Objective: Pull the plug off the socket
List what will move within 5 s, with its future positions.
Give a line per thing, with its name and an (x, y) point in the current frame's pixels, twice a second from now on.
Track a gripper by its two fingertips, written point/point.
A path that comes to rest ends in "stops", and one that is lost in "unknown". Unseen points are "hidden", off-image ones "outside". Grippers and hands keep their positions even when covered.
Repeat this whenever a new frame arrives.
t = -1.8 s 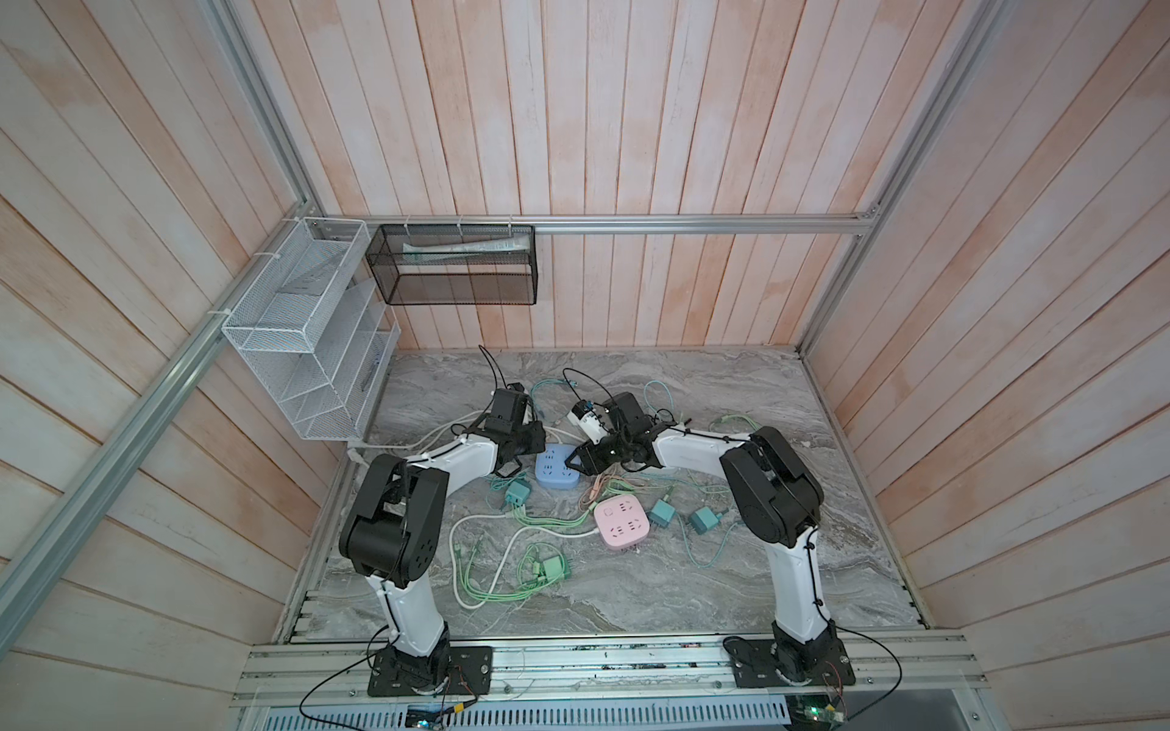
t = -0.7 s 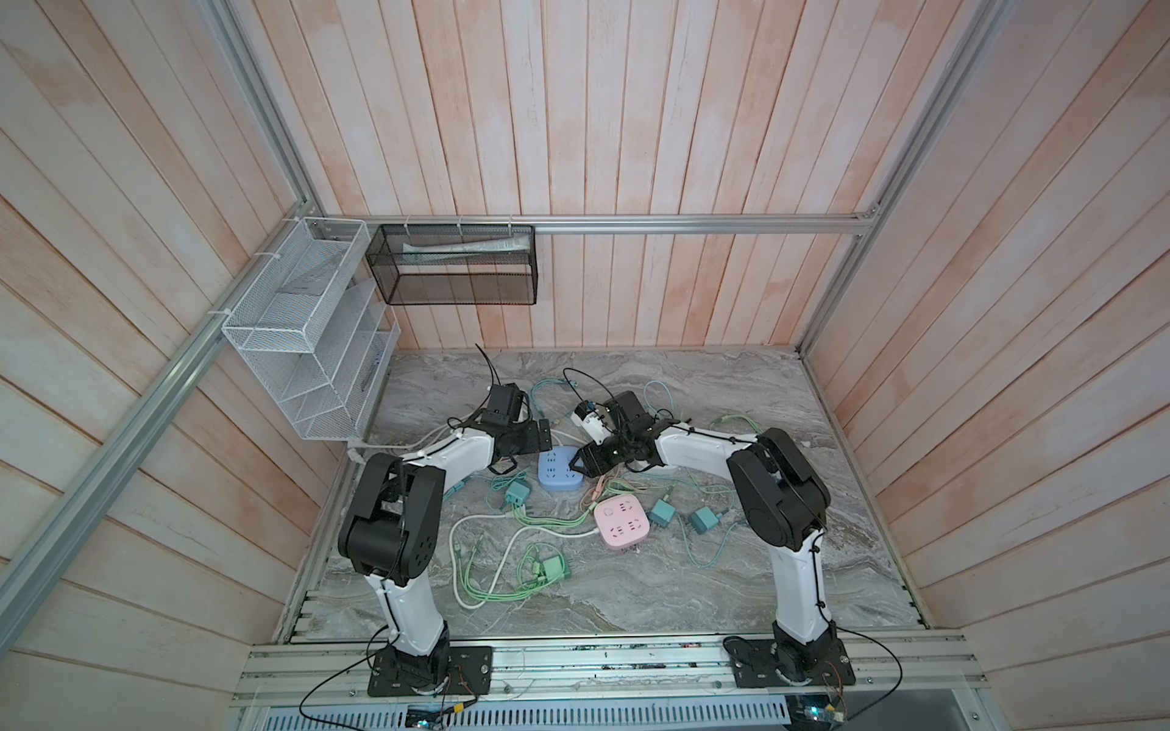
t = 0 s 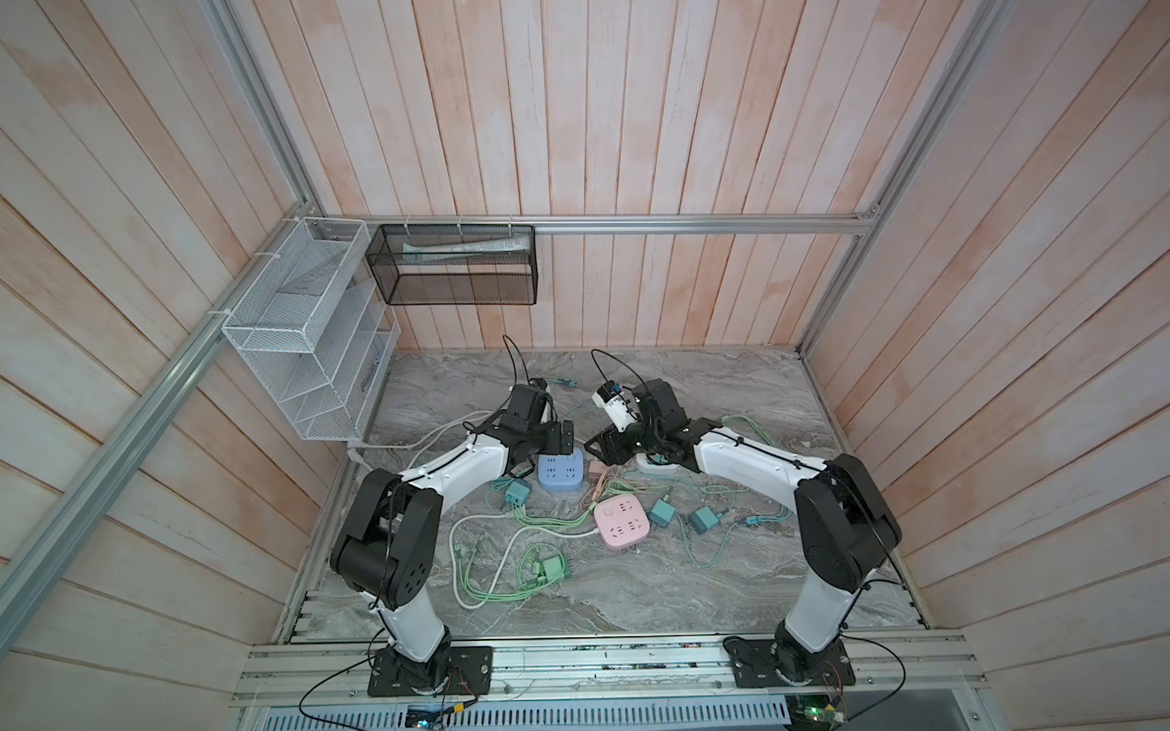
left gripper: (570, 451)/(572, 429) (607, 457)/(612, 435) (635, 471)/(647, 450) (650, 475)/(663, 453) (662, 474)/(673, 453) (665, 474)/(674, 452) (662, 466)/(669, 444) (669, 461)/(669, 440) stops
right gripper: (585, 446)/(596, 459) (634, 448)/(645, 464) (676, 451)/(687, 470) (687, 454)/(698, 472) (684, 451)/(695, 467) stops

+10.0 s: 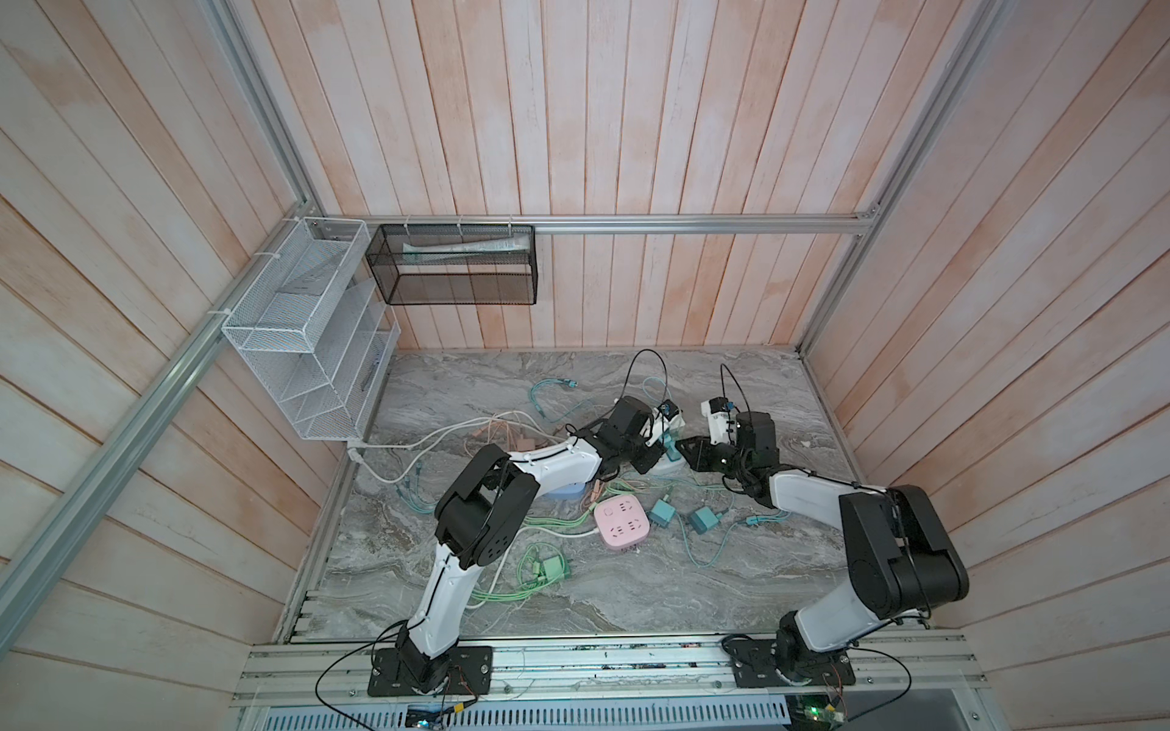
teal charger plug: (667, 440) (643, 415) (624, 417) (616, 429) (624, 442) (627, 442) hidden hidden hidden hidden hidden
left gripper: (665, 450)/(665, 433) (649, 428)/(642, 409) (633, 428)/(623, 412) (622, 438)/(615, 422) (623, 448)/(623, 429) (625, 453)/(629, 433) (640, 462)/(647, 442) (648, 468)/(656, 448) stops

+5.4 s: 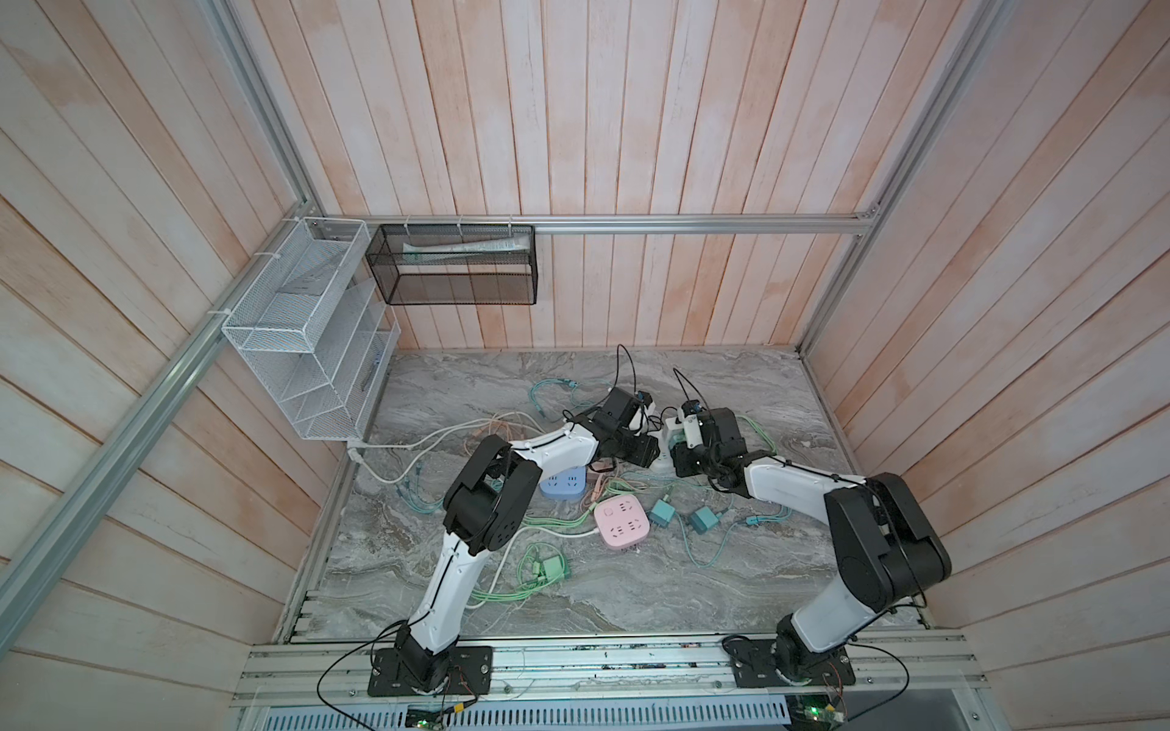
teal charger plug: (678, 450) (676, 450) (676, 450) hidden hidden hidden hidden hidden (694, 450) (711, 461) (710, 466)
right gripper: (671, 448)/(678, 464) (669, 448)/(676, 464) (669, 448)/(675, 464) (668, 448)/(673, 463) (667, 448)/(673, 462) (667, 446)/(673, 461) (668, 446)/(673, 460) (677, 444)/(680, 459) (687, 444)/(689, 461) (702, 455)/(709, 472) (701, 458)/(709, 475)

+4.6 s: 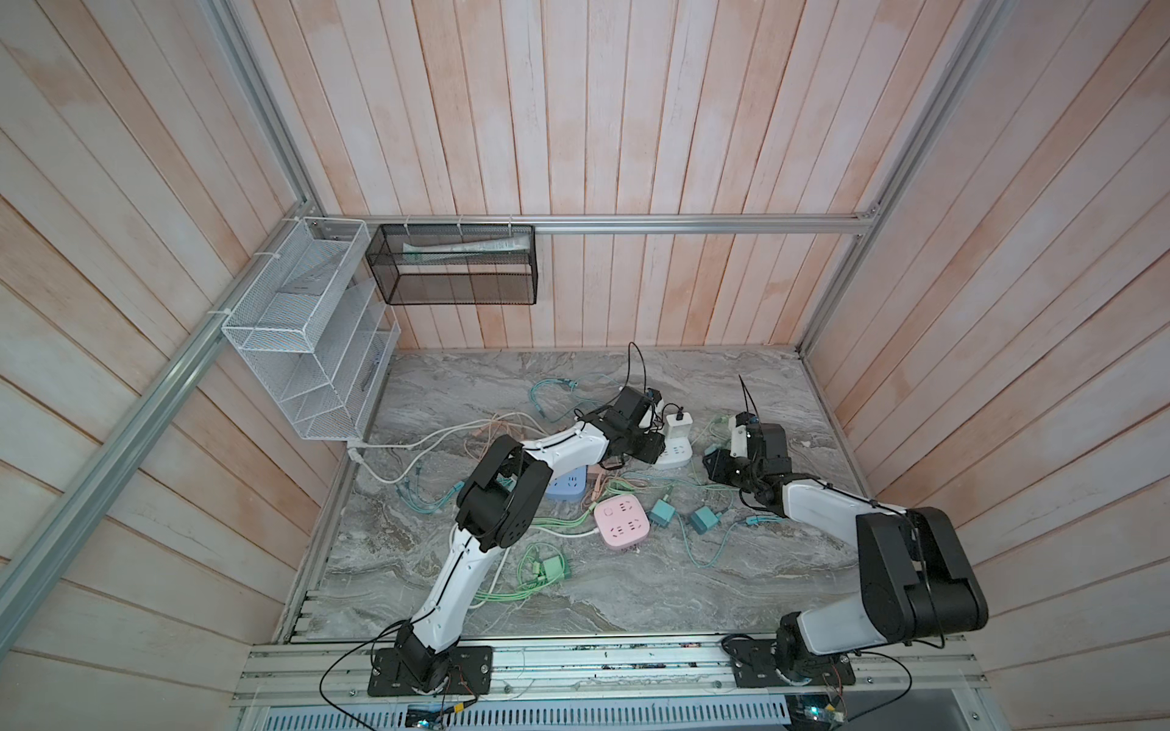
right gripper: (704, 457)/(711, 473) (700, 459)/(709, 475) (709, 453)/(717, 471) (684, 451)/(691, 471) (670, 443)/(678, 463) (665, 437)/(673, 457) stops

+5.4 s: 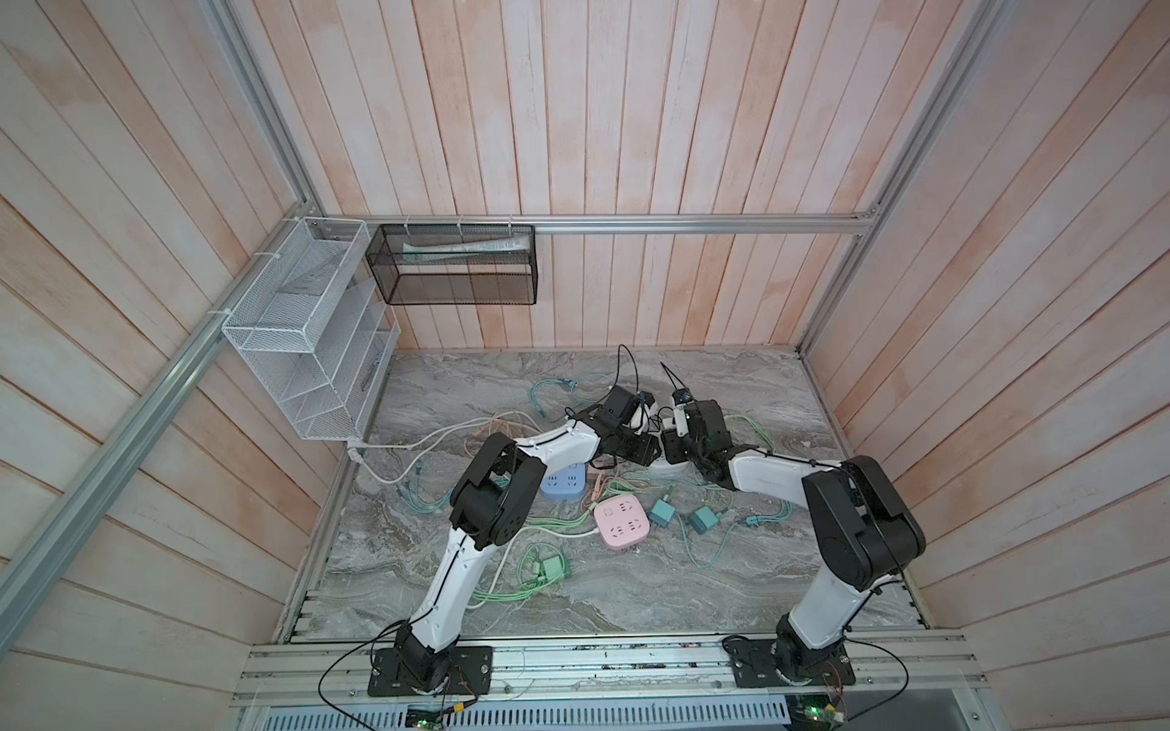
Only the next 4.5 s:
white charger with black cable: (671, 426) (671, 426) (671, 426) (671, 426) (677, 424) (685, 422) (693, 421) (704, 425) hidden hidden
right gripper: (664, 433)/(669, 451) (664, 433)/(669, 450) (662, 433)/(667, 450) (660, 435)/(667, 450) (667, 431)/(673, 446) (675, 426)/(681, 441) (684, 423)/(689, 437) (692, 426)/(697, 439) stops

